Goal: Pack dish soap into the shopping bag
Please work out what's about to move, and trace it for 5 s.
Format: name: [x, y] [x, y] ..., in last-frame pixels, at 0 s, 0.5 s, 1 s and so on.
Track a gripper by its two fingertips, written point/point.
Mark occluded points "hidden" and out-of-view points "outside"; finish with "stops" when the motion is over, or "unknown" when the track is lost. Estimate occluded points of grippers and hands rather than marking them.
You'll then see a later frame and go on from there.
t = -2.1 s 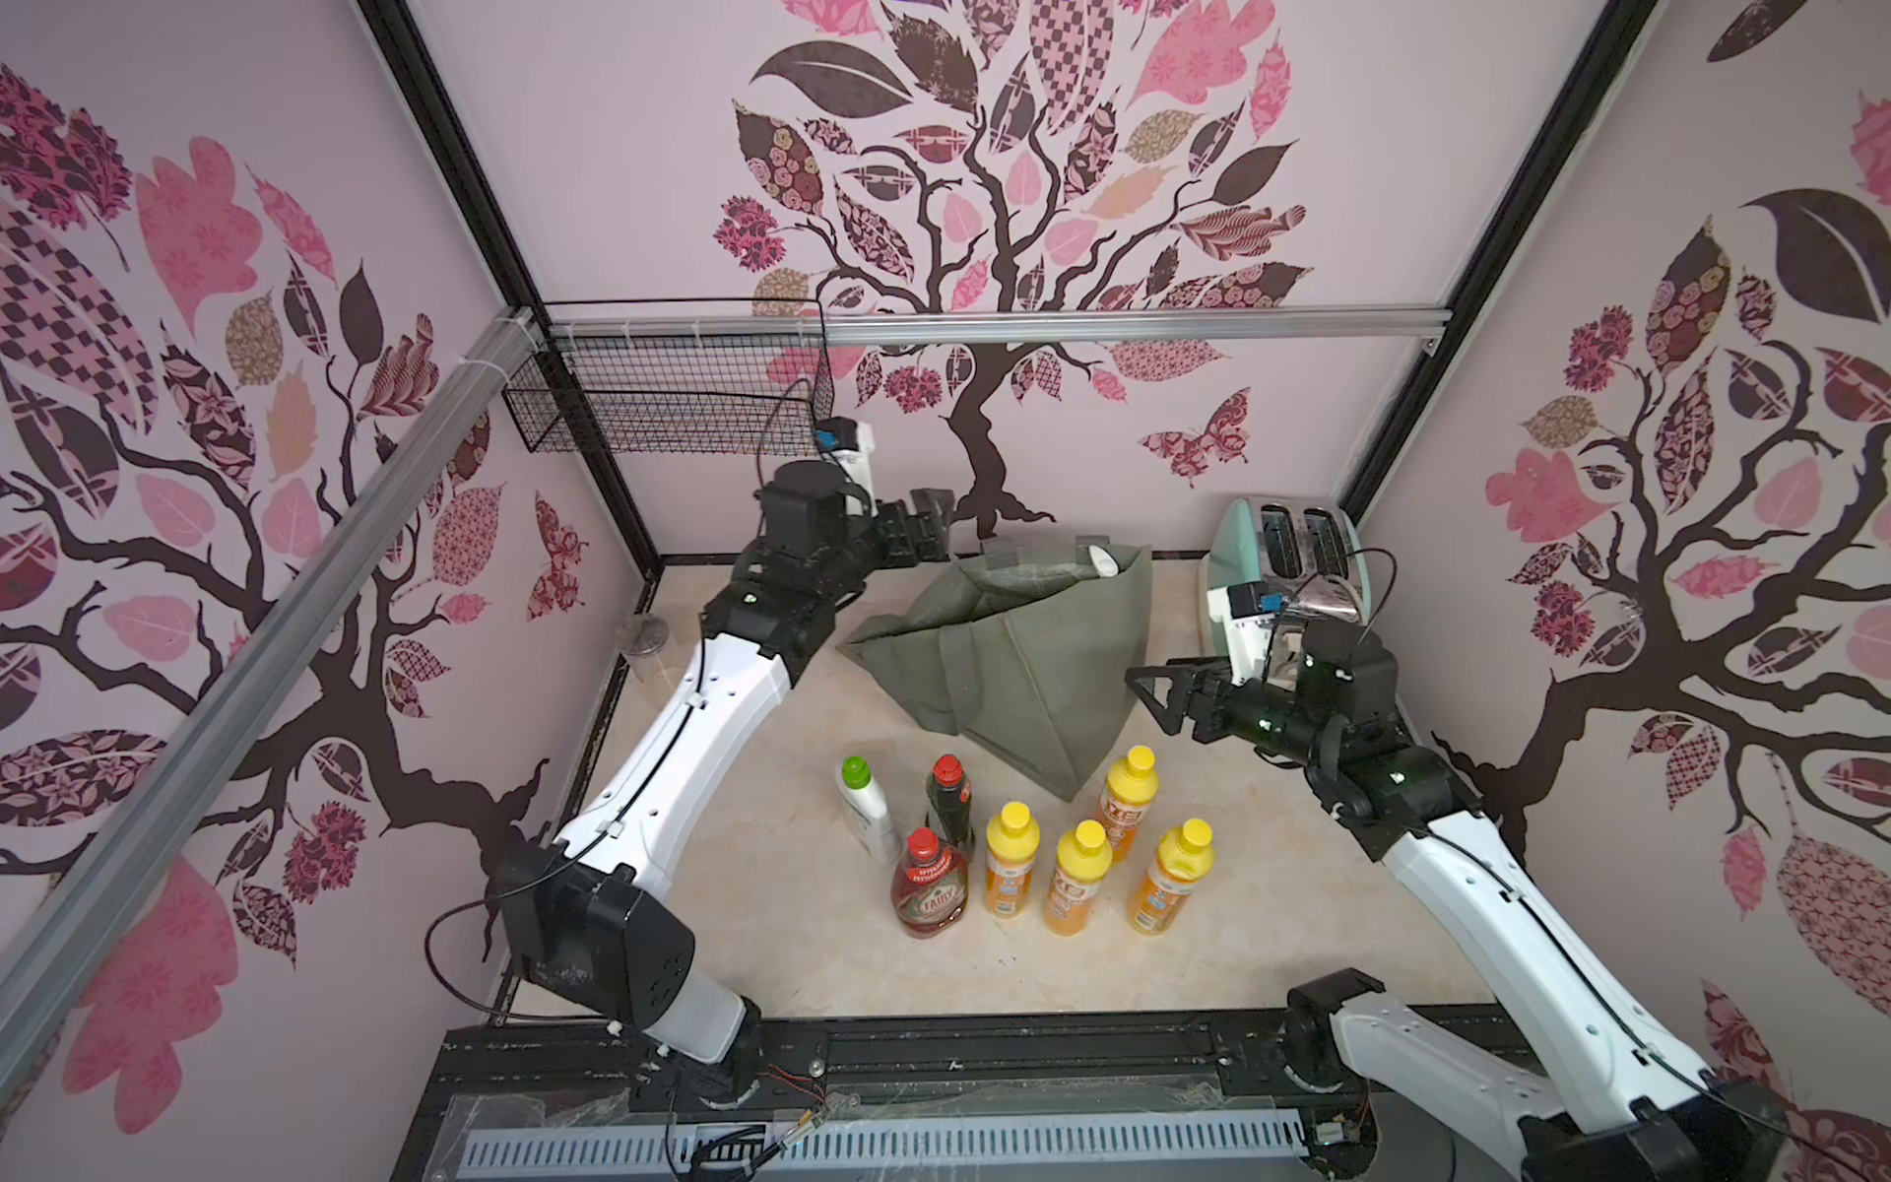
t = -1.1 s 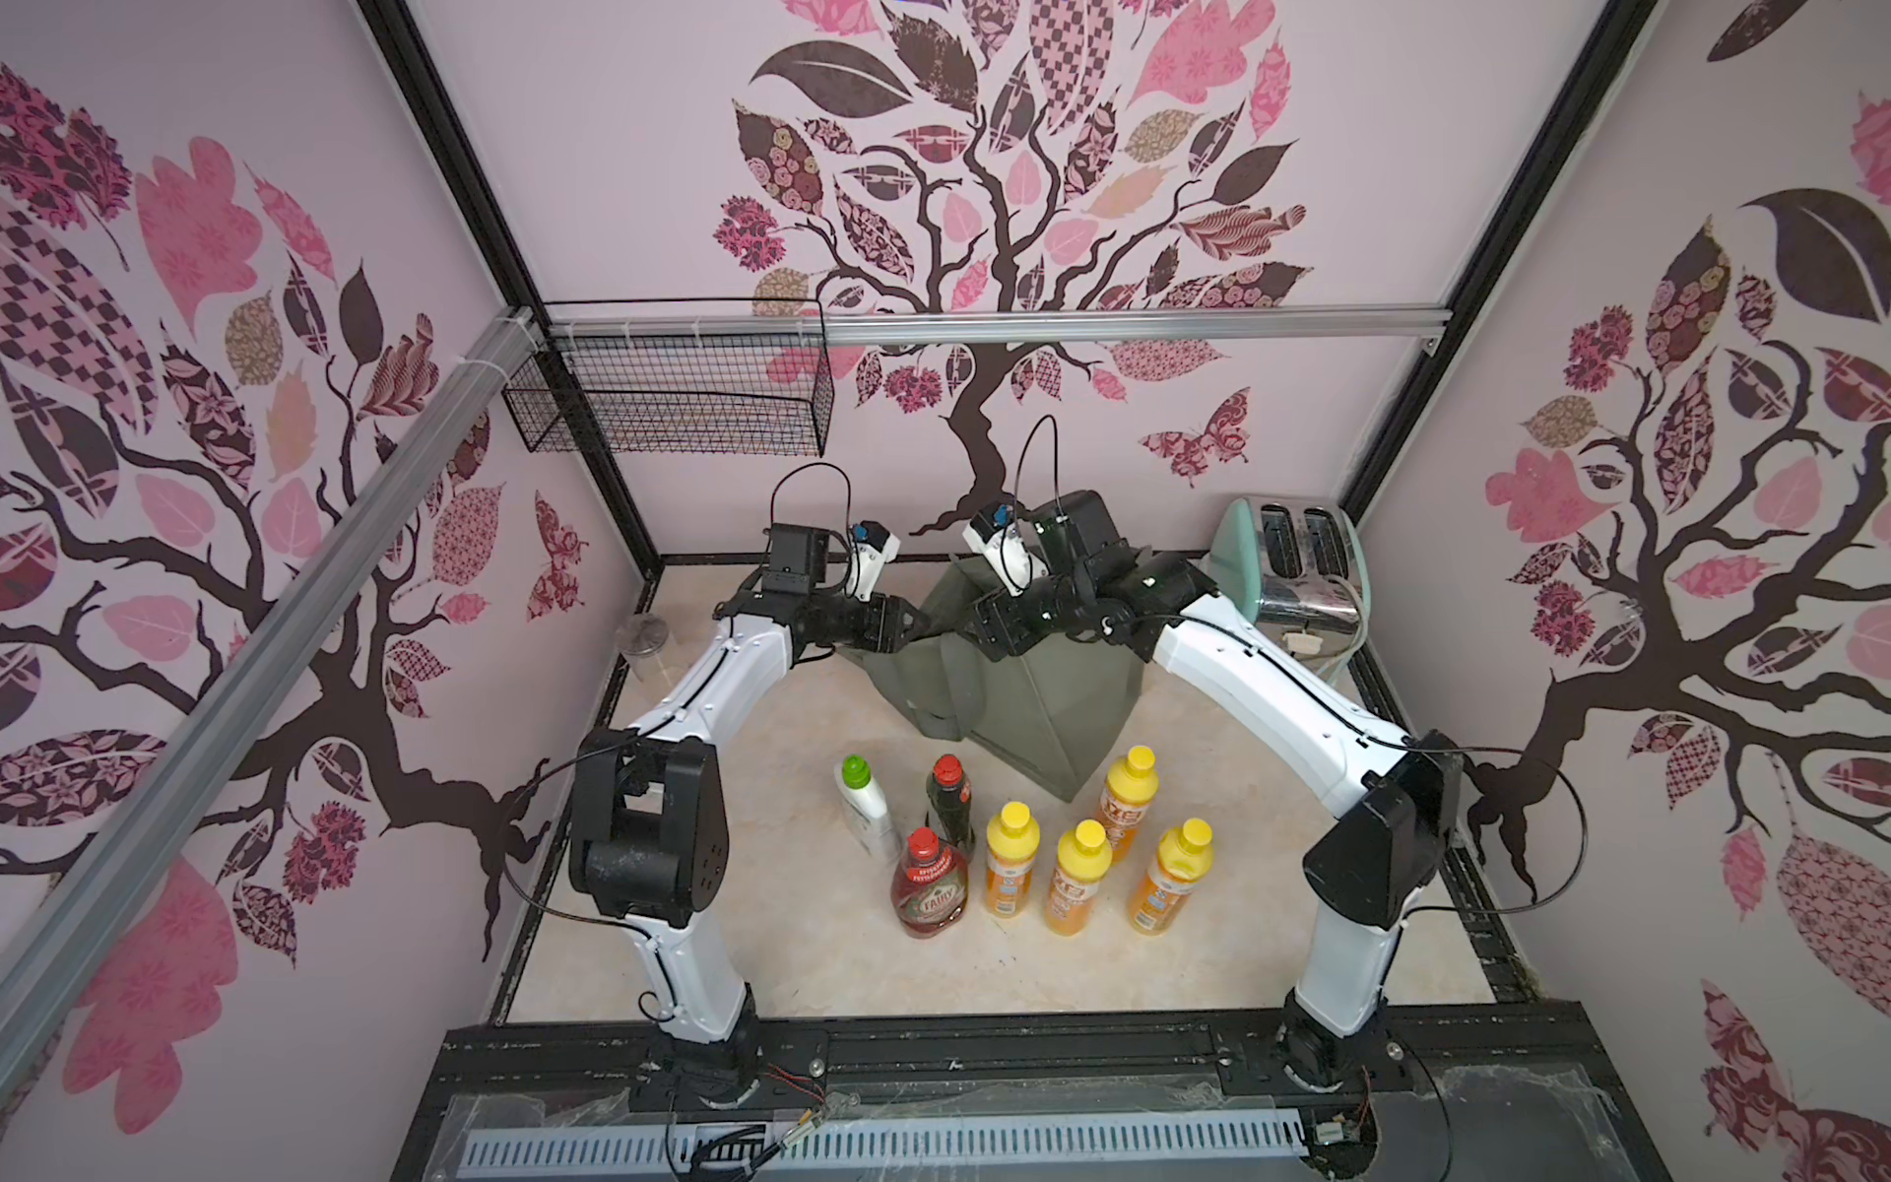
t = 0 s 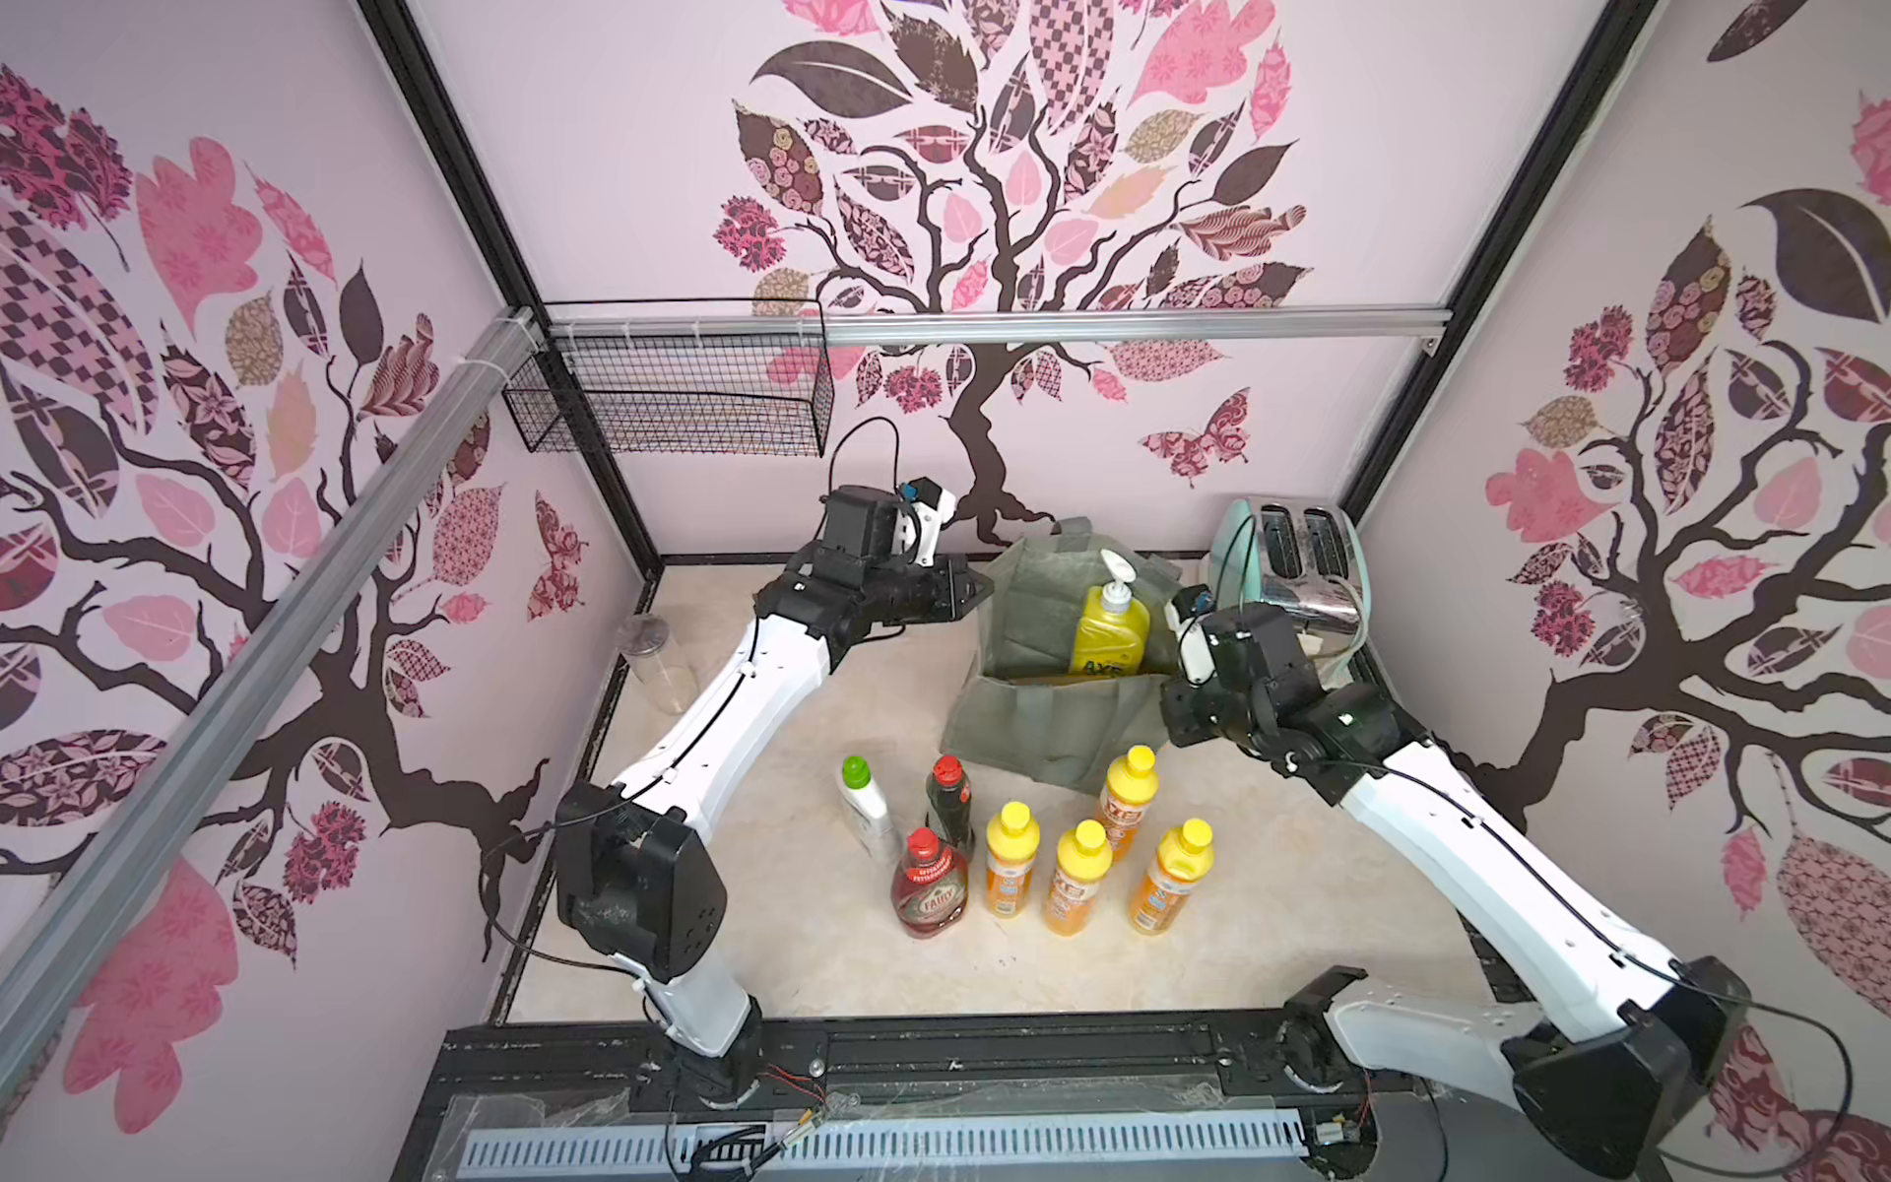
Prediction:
green fabric shopping bag: [1064, 665] [1067, 656] [1067, 656] [1064, 656] [1087, 680] stops
orange bottle with yellow cap: [1126, 801] [1126, 801] [1126, 801] [1126, 801] [1123, 851] [1108, 952] stops
robot's left gripper: [985, 584]/[987, 584] [939, 582]/[985, 575] [890, 603]/[951, 591] [938, 600]/[1005, 571] [944, 712]/[1015, 700] [967, 704]/[1011, 696] [985, 699]/[1017, 690] [1002, 688]/[1015, 684] [1007, 699]/[1016, 696] [999, 708]/[1007, 705] [994, 719]/[1007, 715]
robot's right gripper: [1166, 685]/[1170, 683] [1135, 687]/[1190, 671] [1110, 634]/[1162, 625] [1079, 705]/[1114, 707] [1070, 747]/[1105, 751] [1108, 634]/[1153, 642] [1136, 704]/[1199, 712] [1119, 701]/[1190, 713] [1105, 712]/[1168, 724] [1119, 642]/[1120, 642] [1138, 691]/[1166, 696]

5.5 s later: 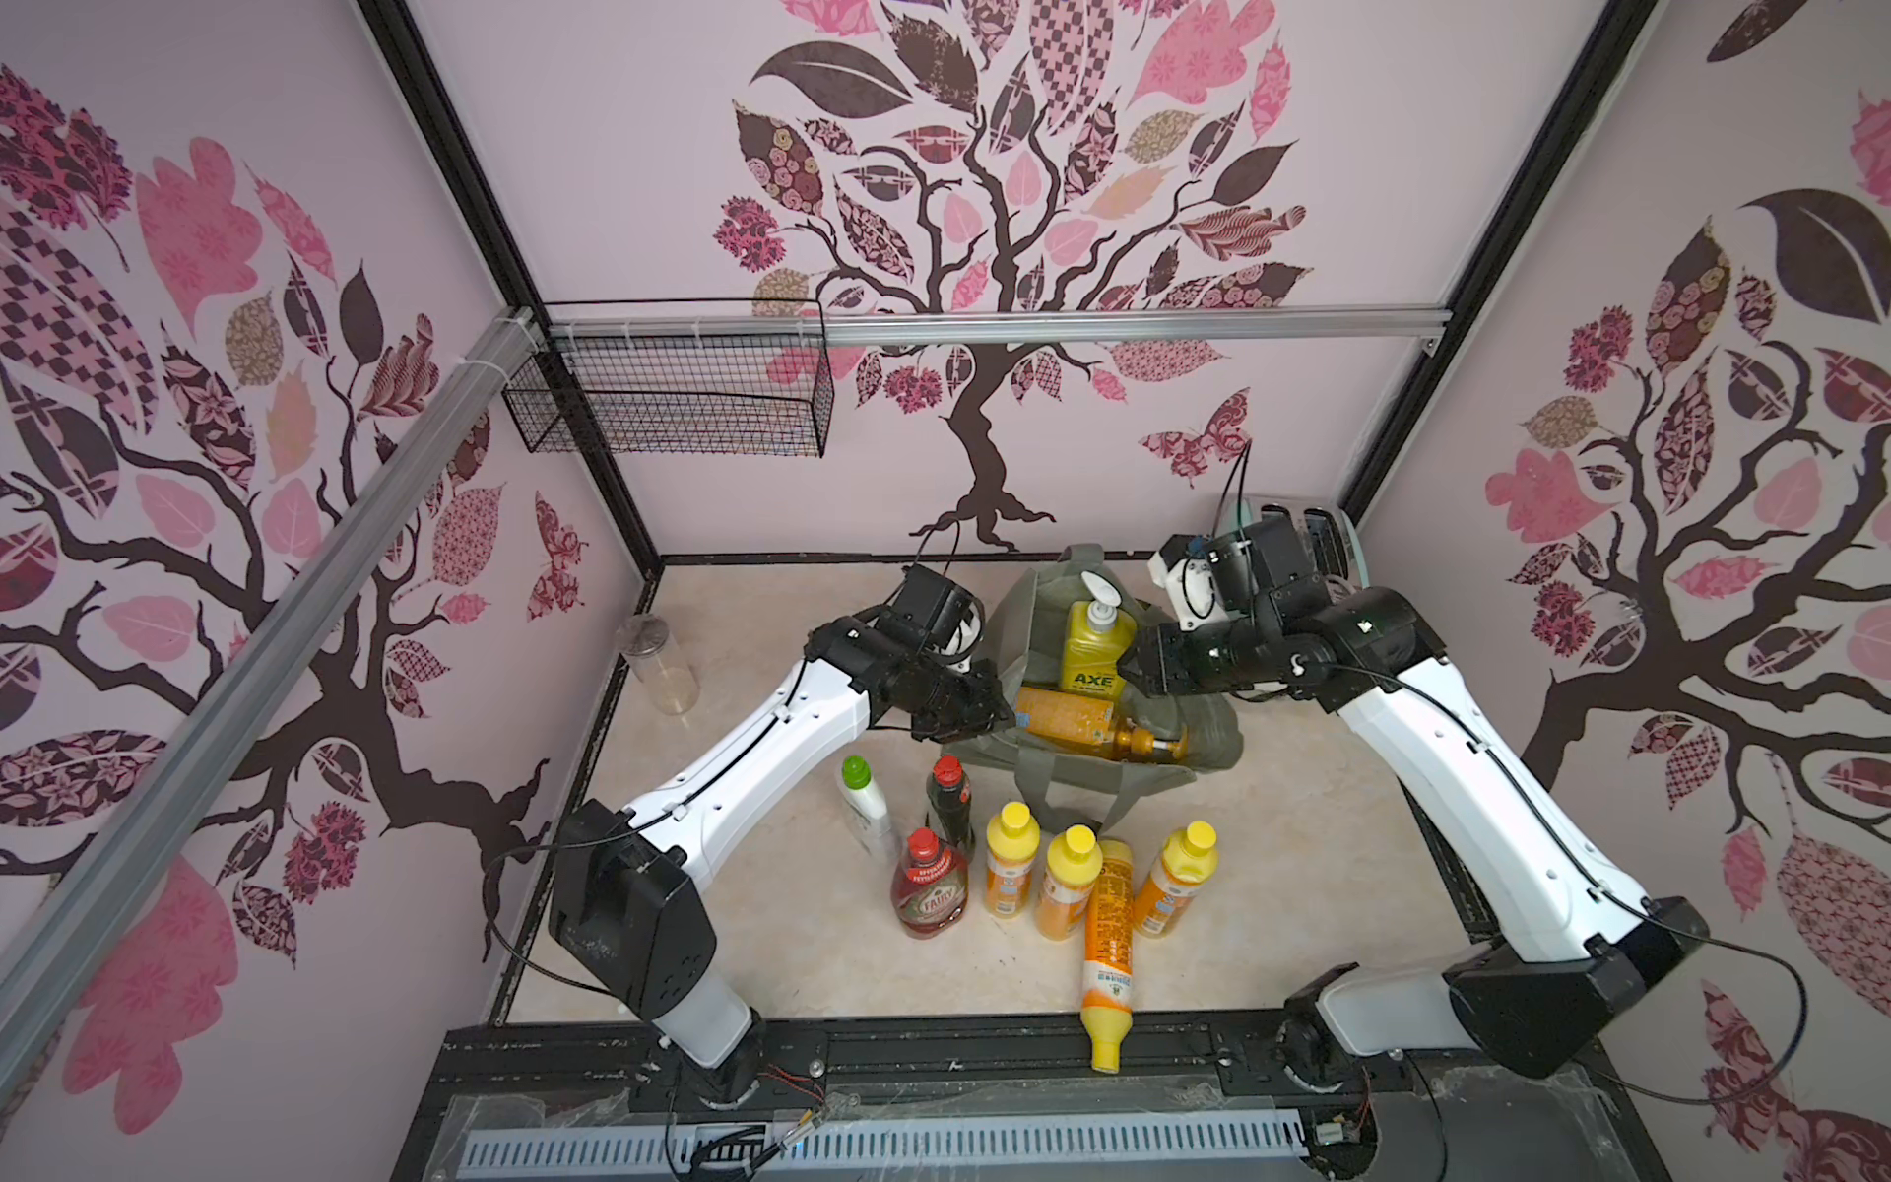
green fabric shopping bag: [1099, 694] [1095, 687] [1091, 681] [1085, 676] [1078, 671] [1065, 669] [1068, 673] [1062, 669] [1054, 663] stops
orange dish soap pump bottle: [1090, 724] [1083, 715] [1077, 708] [1073, 704] [1070, 700] [1062, 702] [1066, 705] [1059, 700] [1050, 701] [1040, 704] [1035, 683]
yellow AXE dish soap bottle: [1096, 647] [1094, 638] [1092, 630] [1088, 625] [1084, 621] [1075, 616] stops
robot's left gripper: [995, 726]/[1013, 722] [993, 717]/[1011, 712] [987, 701]/[1004, 695] [990, 684]/[1006, 677] [989, 681]/[1004, 675] [989, 683]/[1004, 676] [989, 696]/[1005, 690] [978, 687]/[993, 680] stops
robot's right gripper: [1121, 664]/[1155, 659] [1080, 685]/[1125, 669] [1119, 709]/[1179, 693] [1110, 725]/[1175, 710] [1077, 716]/[1136, 706] [1074, 671]/[1093, 670] [1066, 640]/[1091, 641] [1066, 704]/[1119, 685] [1054, 755]/[1100, 712] [1046, 748]/[1077, 715] [1058, 744]/[1081, 721]

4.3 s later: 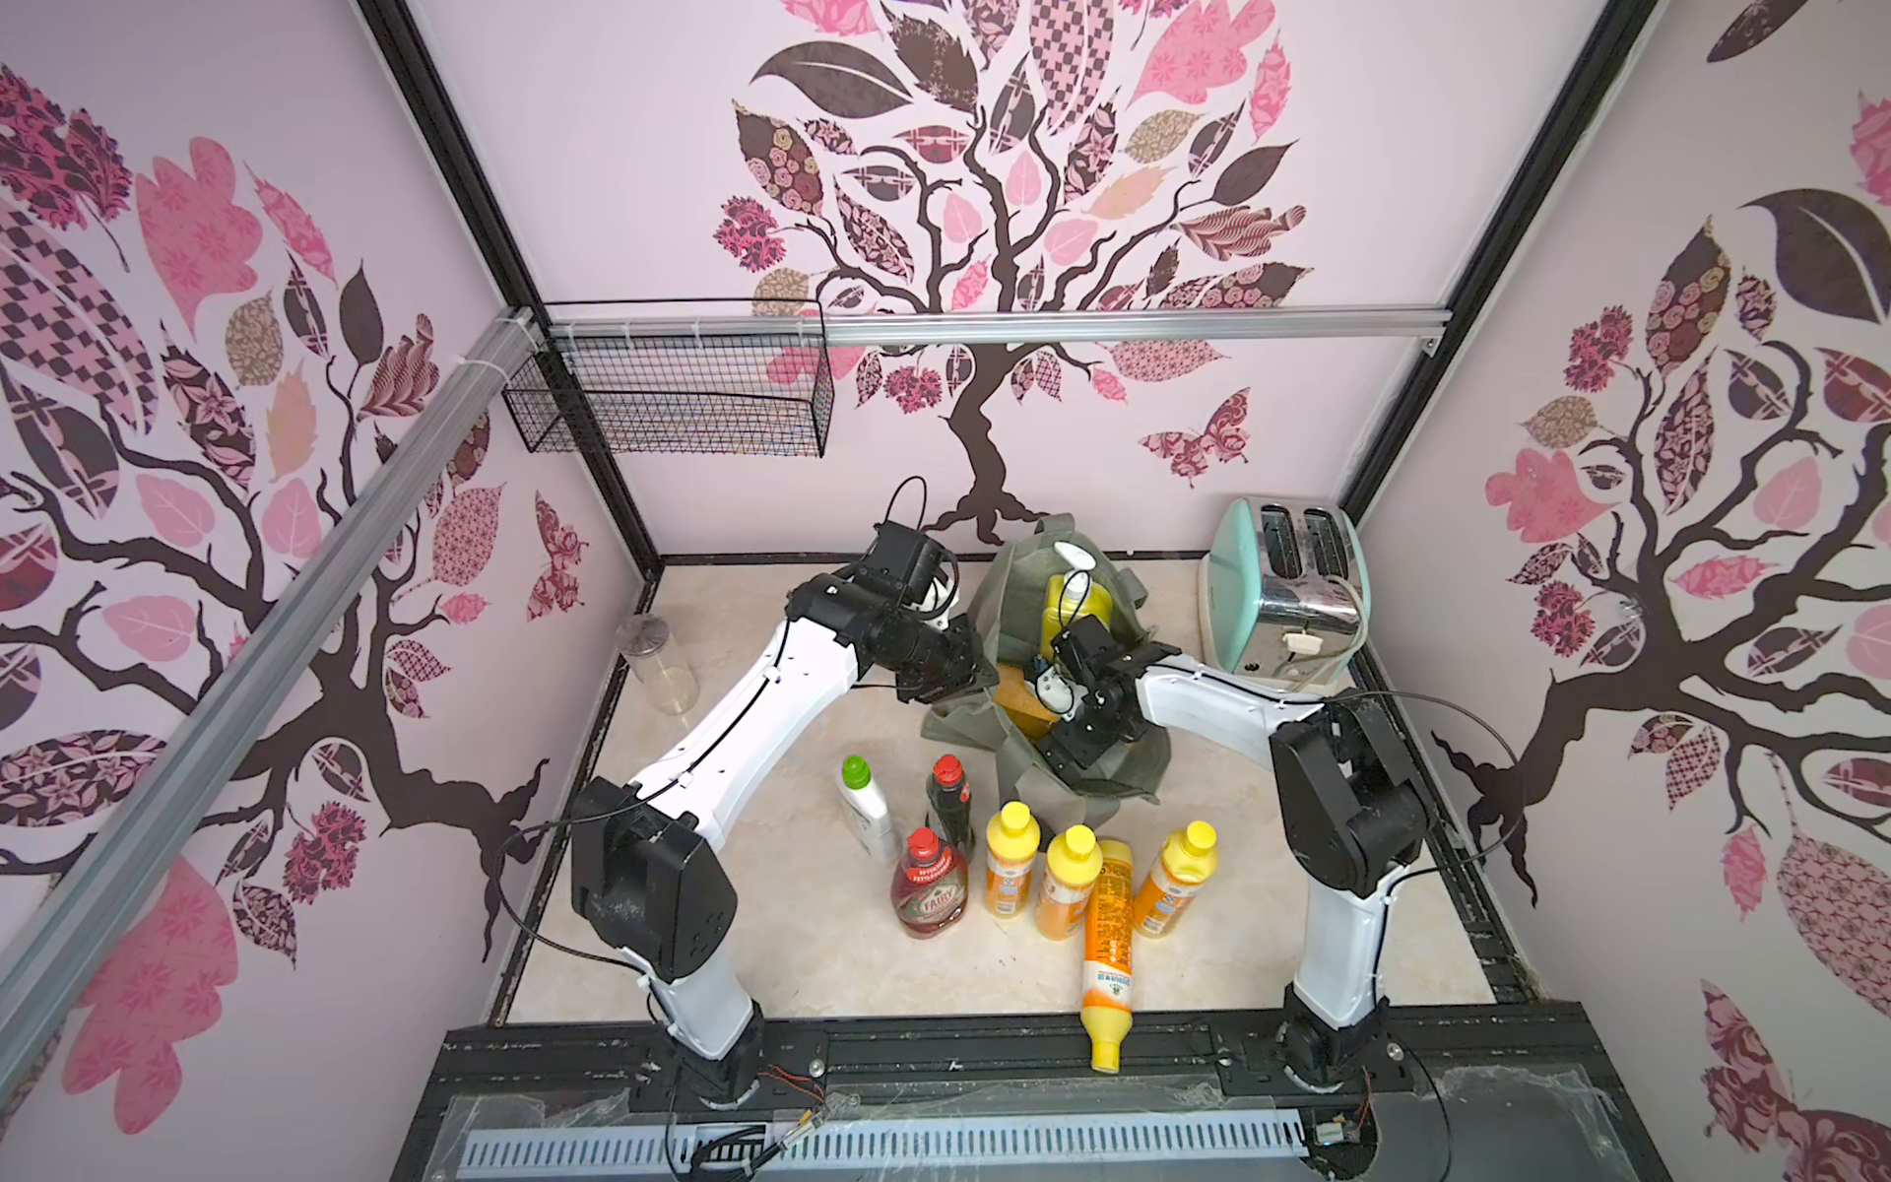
orange dish soap pump bottle: [1043, 706] [1034, 700] [1037, 657] [1040, 615] [1046, 541] [1019, 567] [1000, 575] [990, 572] [978, 550] [948, 464] [919, 378]
robot's left gripper: [979, 684]/[994, 678] [971, 675]/[986, 668] [972, 670]/[987, 664] [963, 651]/[990, 639] [923, 593]/[968, 539] [918, 511]/[935, 443] [911, 562]/[937, 496] [937, 568]/[955, 524] [933, 555]/[944, 513] [892, 450]/[888, 403] [861, 394]/[847, 350]
robot's right gripper: [1047, 759]/[1088, 715] [1047, 743]/[1070, 720] [1057, 703]/[1084, 680] [1066, 673]/[1097, 652] [1080, 626]/[1114, 605] [1044, 652]/[1075, 633] [1029, 664]/[1058, 645] [1010, 671]/[1037, 652] [1017, 599]/[1078, 561] [1148, 452]/[1163, 498] [1054, 399]/[1059, 436]

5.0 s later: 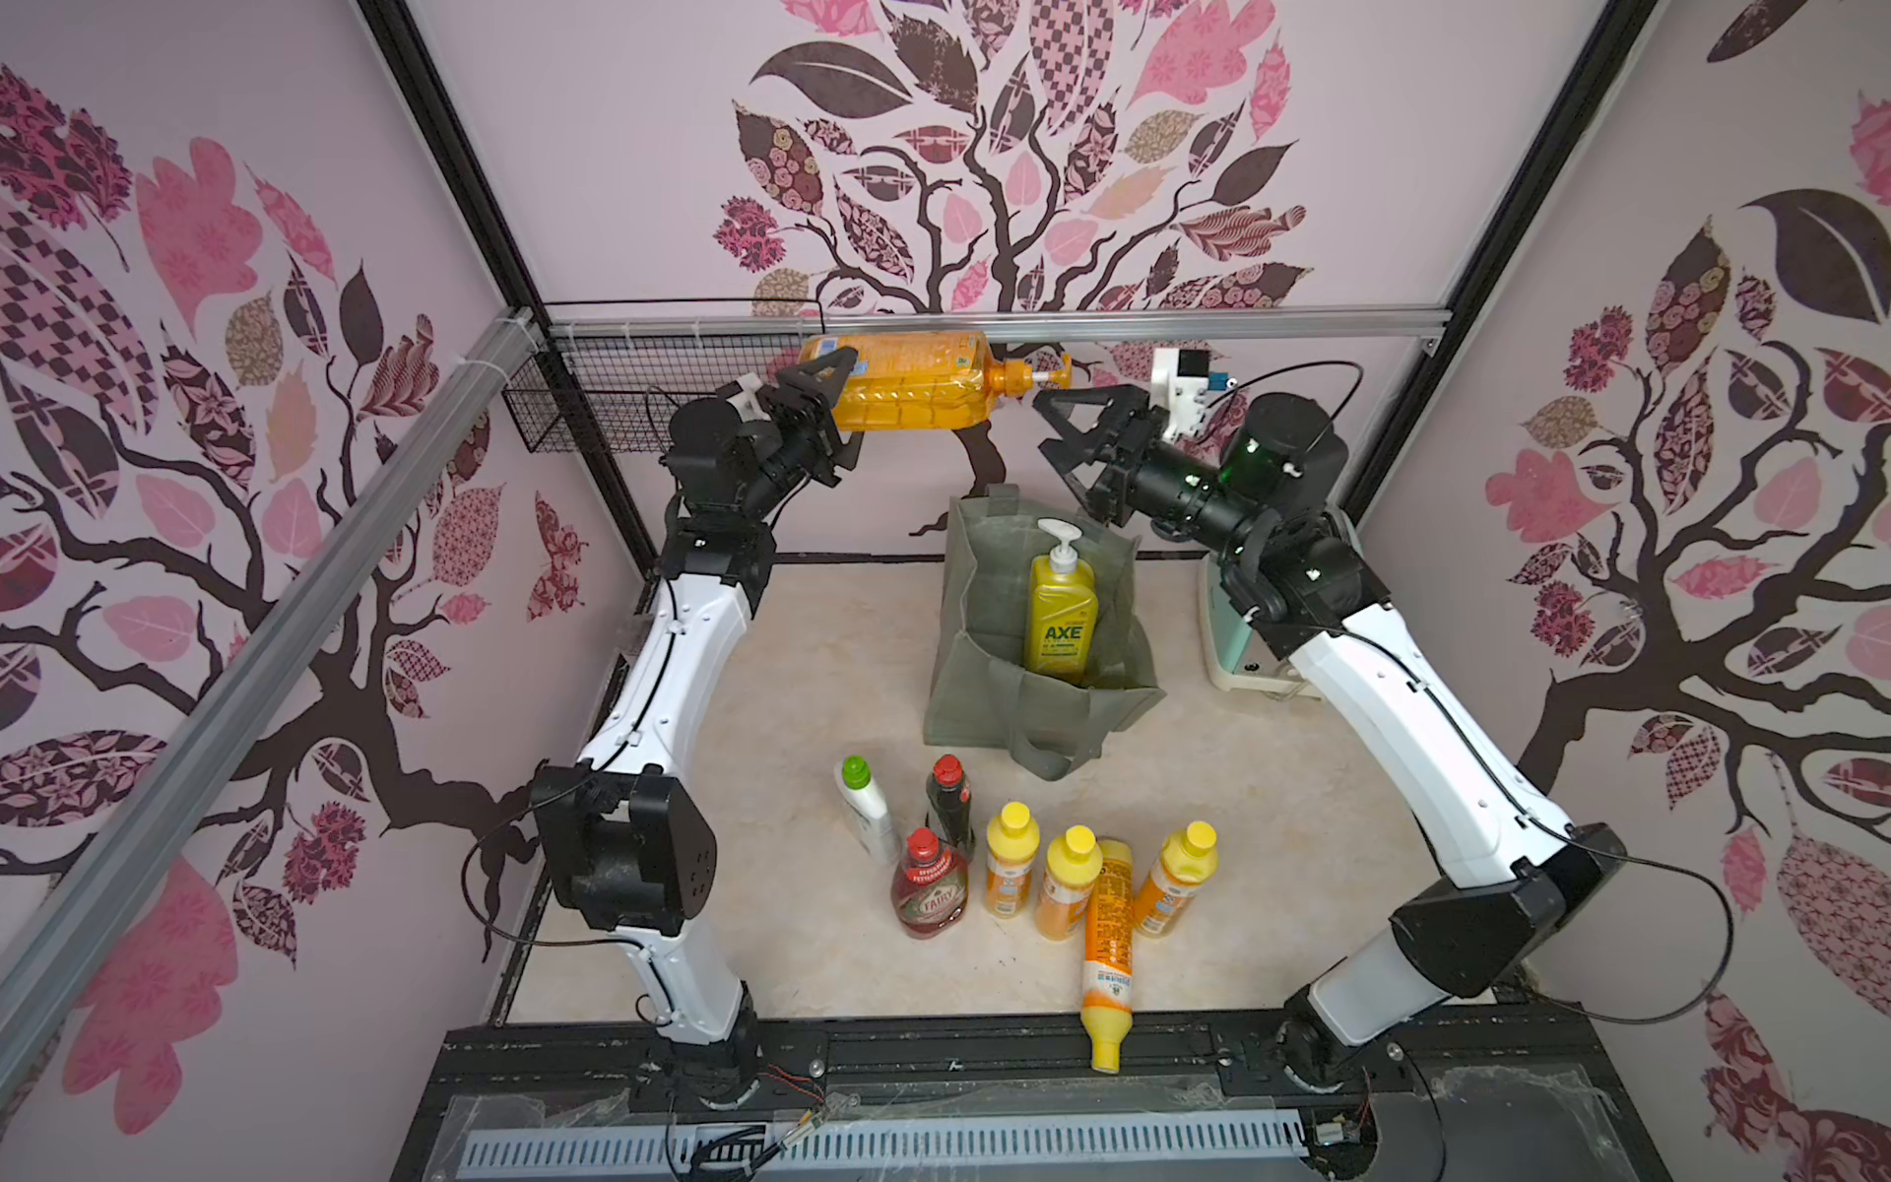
orange dish soap pump bottle: [919, 378] [910, 387] [902, 395] [898, 404] [911, 415] [914, 423] [944, 444] [1070, 479] [1088, 511] [1044, 573] [1025, 599]
robot's left gripper: [861, 394]/[847, 350] [856, 436]/[840, 393] [855, 434]/[837, 392] [844, 431]/[823, 389] [858, 436]/[839, 393] [865, 439]/[846, 396] [877, 503]/[857, 429] [859, 555]/[881, 492] [915, 626]/[972, 588] [897, 627]/[969, 609] [902, 650]/[970, 644]
robot's right gripper: [1054, 399]/[1059, 436] [1002, 396]/[1015, 429] [1001, 384]/[1014, 412] [987, 363]/[1000, 394] [1013, 352]/[1024, 383] [1005, 358]/[1012, 377] [1023, 342]/[1034, 360] [1162, 364]/[1181, 374] [1092, 393]/[1113, 389] [1013, 470]/[1029, 457] [1016, 563]/[1030, 548]

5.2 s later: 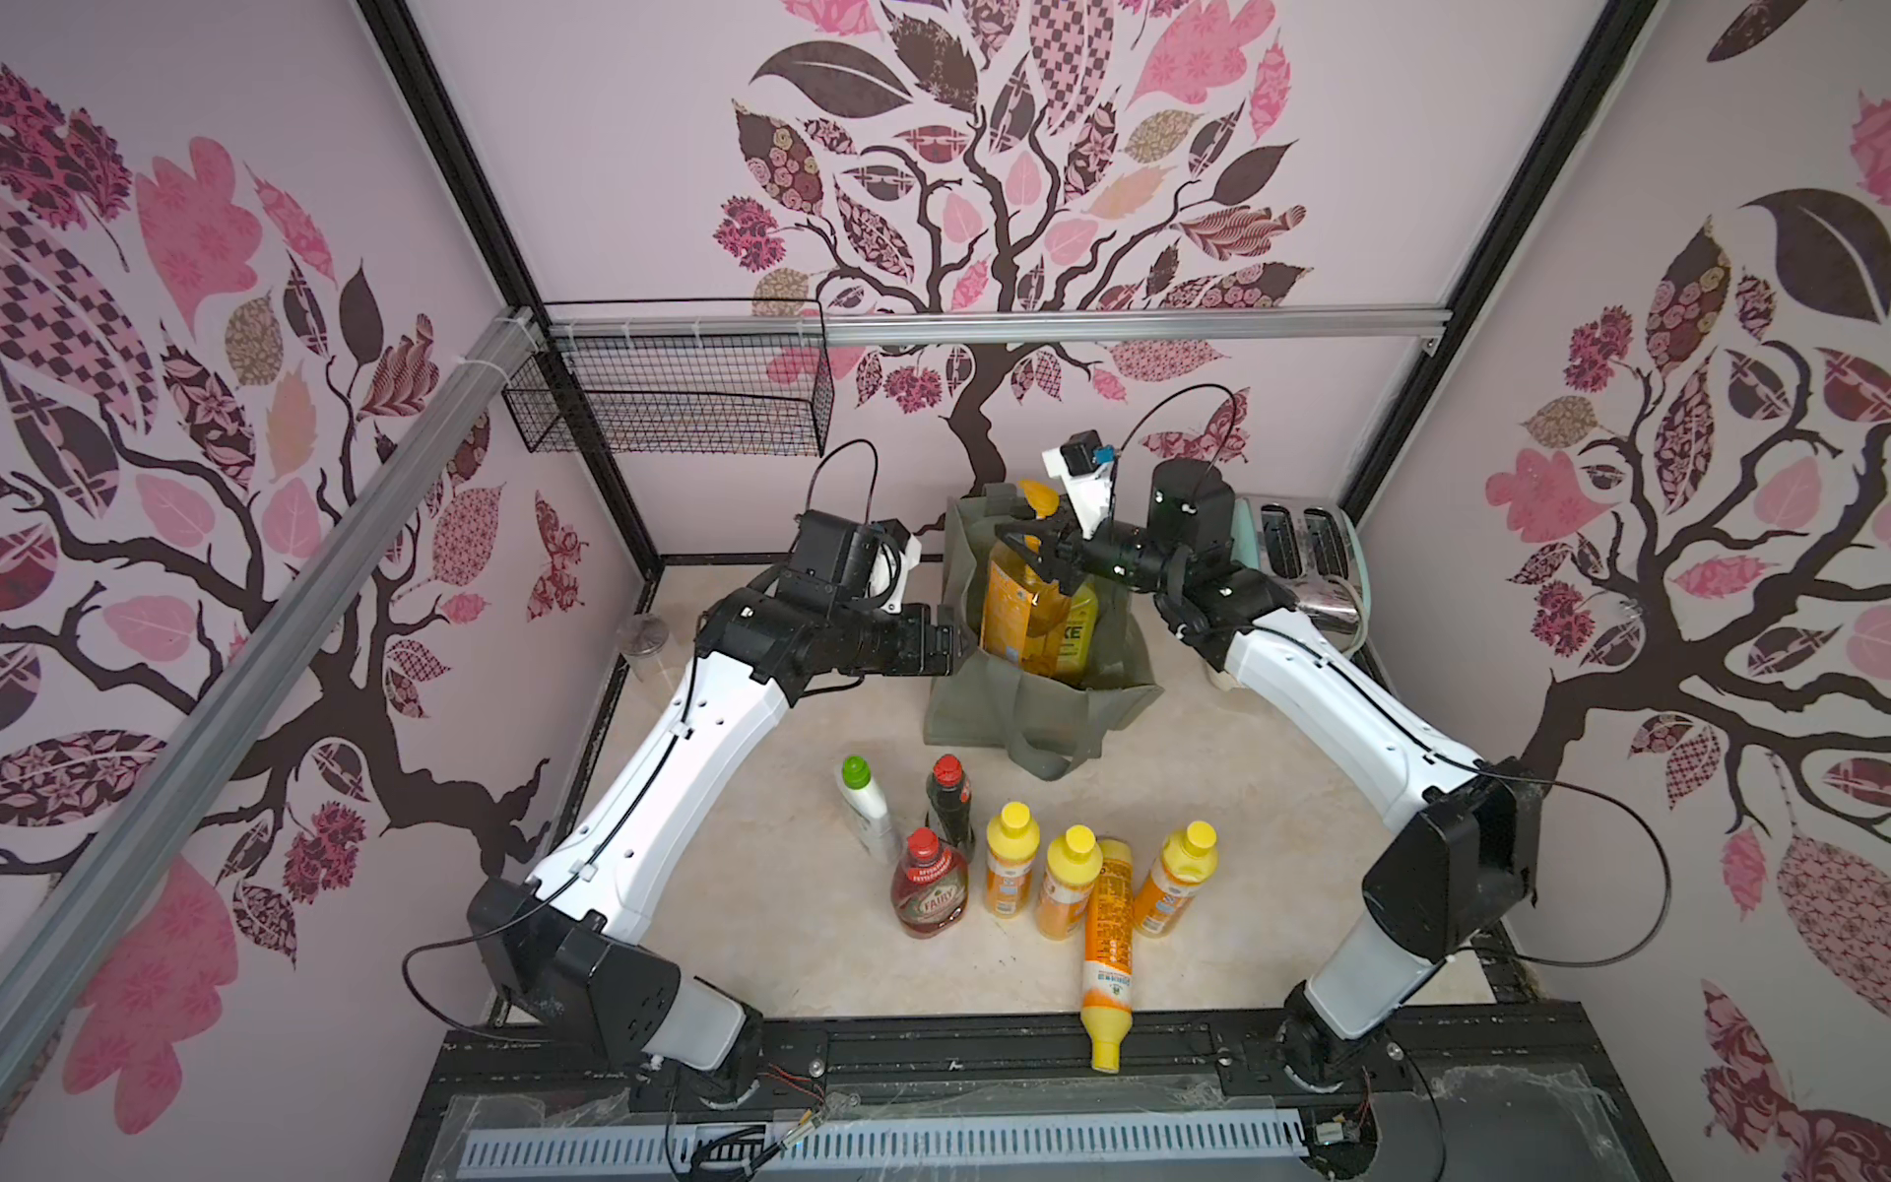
orange dish soap pump bottle: [1022, 594] [1002, 606] [999, 599] [999, 597] [999, 597] [997, 603] [996, 614] [997, 625] [999, 635] stops
robot's left gripper: [906, 645]/[972, 644] [949, 641]/[951, 641] [949, 640]/[951, 640] [905, 607]/[948, 604] [900, 583]/[957, 584] [942, 611]/[945, 611] [949, 646]/[952, 646] [922, 626]/[971, 625] [923, 713]/[981, 722] [924, 698]/[981, 707] [932, 691]/[988, 700]
robot's right gripper: [1002, 524]/[1016, 506] [972, 542]/[987, 524] [972, 533]/[989, 517] [996, 455]/[1063, 414] [1155, 514]/[1217, 503] [1111, 623]/[1133, 621] [1137, 602]/[1138, 602] [1136, 612]/[1175, 604] [1066, 599]/[1100, 586] [1012, 608]/[1045, 593] [987, 594]/[1024, 577]

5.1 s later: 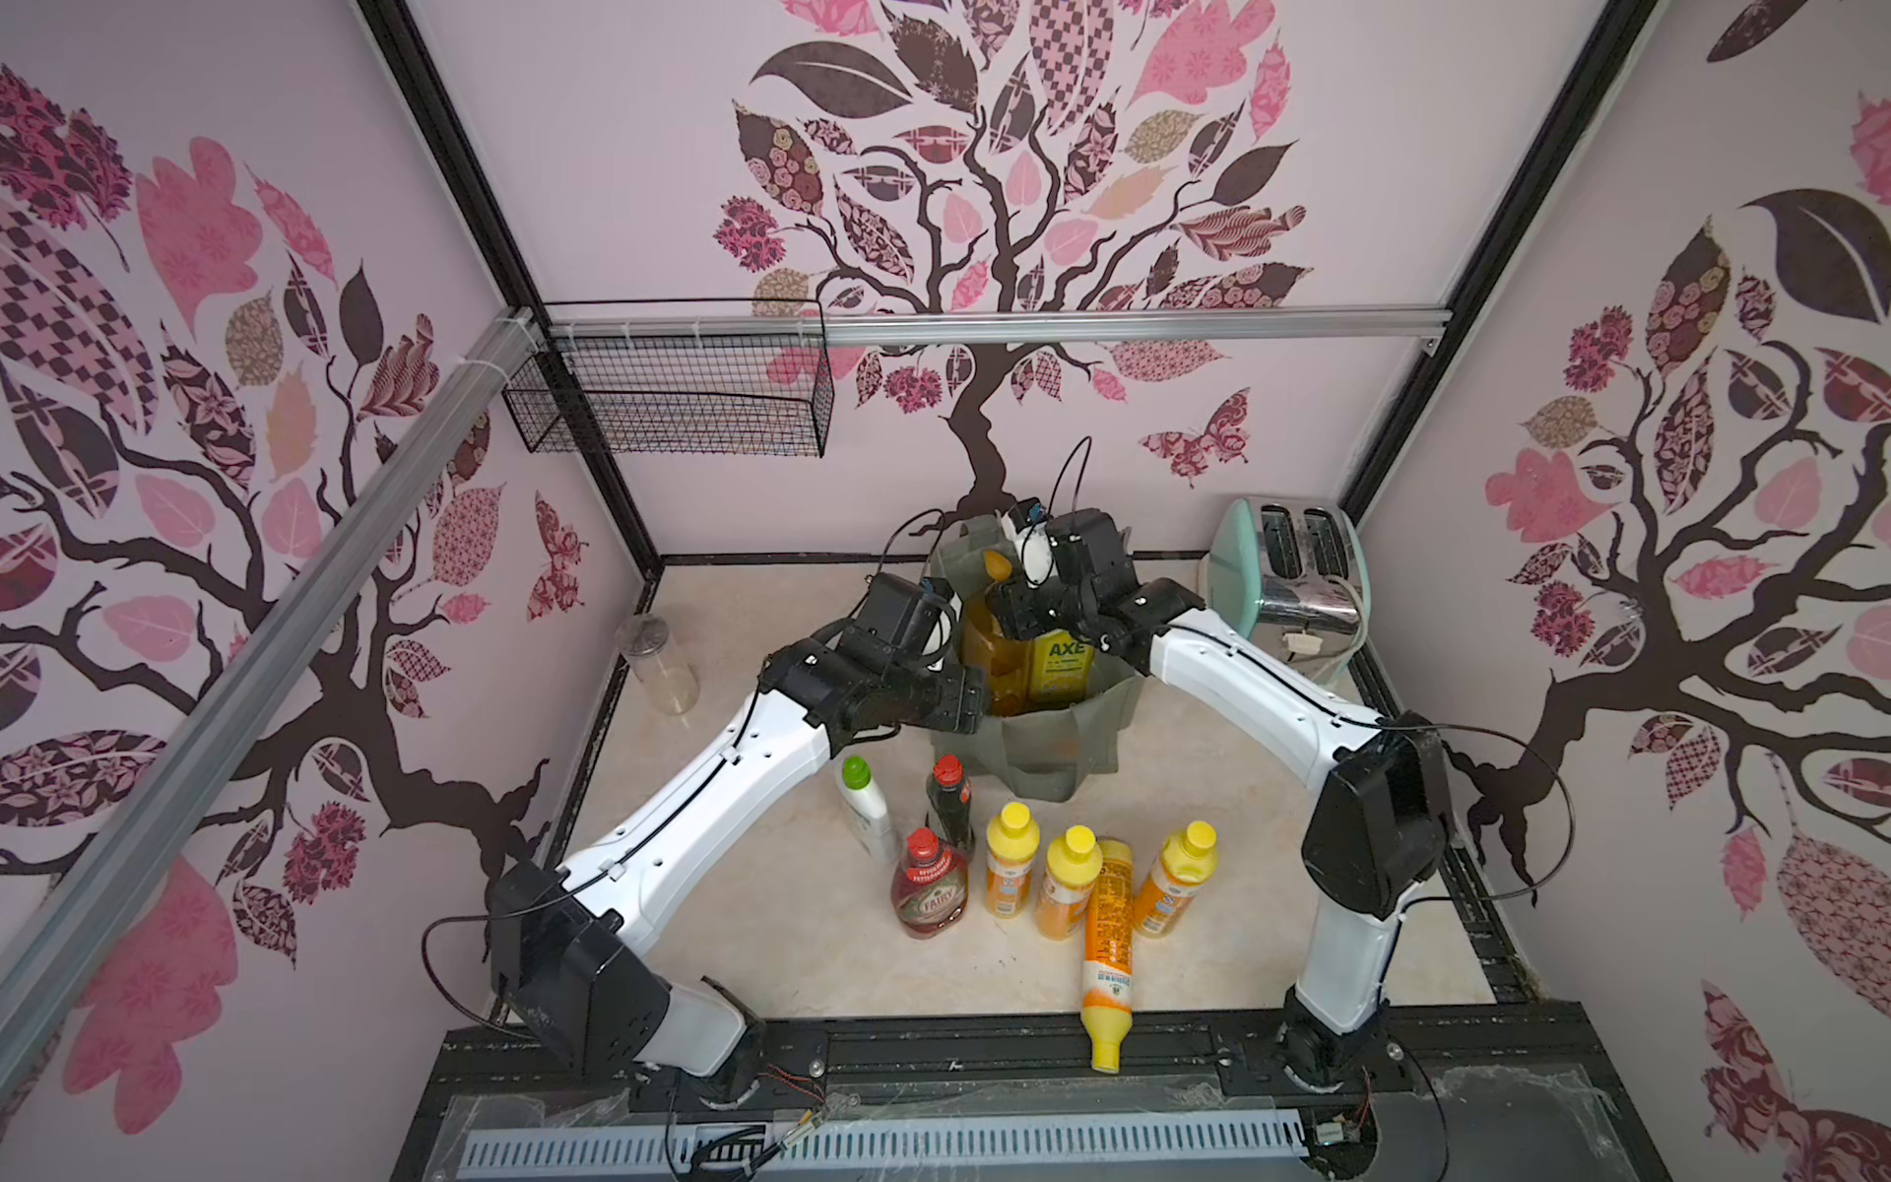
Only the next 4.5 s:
robot's left gripper: [932, 691]/[988, 700] [931, 690]/[987, 699] [922, 688]/[977, 697] [920, 688]/[975, 699] [898, 673]/[967, 688] [861, 679]/[938, 693] [842, 711]/[918, 725] [839, 725]/[913, 738] [841, 733]/[914, 746] [841, 743]/[912, 756]
robot's right gripper: [985, 592]/[1021, 575] [978, 595]/[998, 583] [970, 622]/[984, 601] [971, 596]/[981, 574] [981, 556]/[1030, 511] [1102, 623]/[1146, 594] [1142, 822]/[1164, 811] [1151, 843]/[1210, 818] [1158, 865]/[1219, 845] [1155, 842]/[1192, 830]

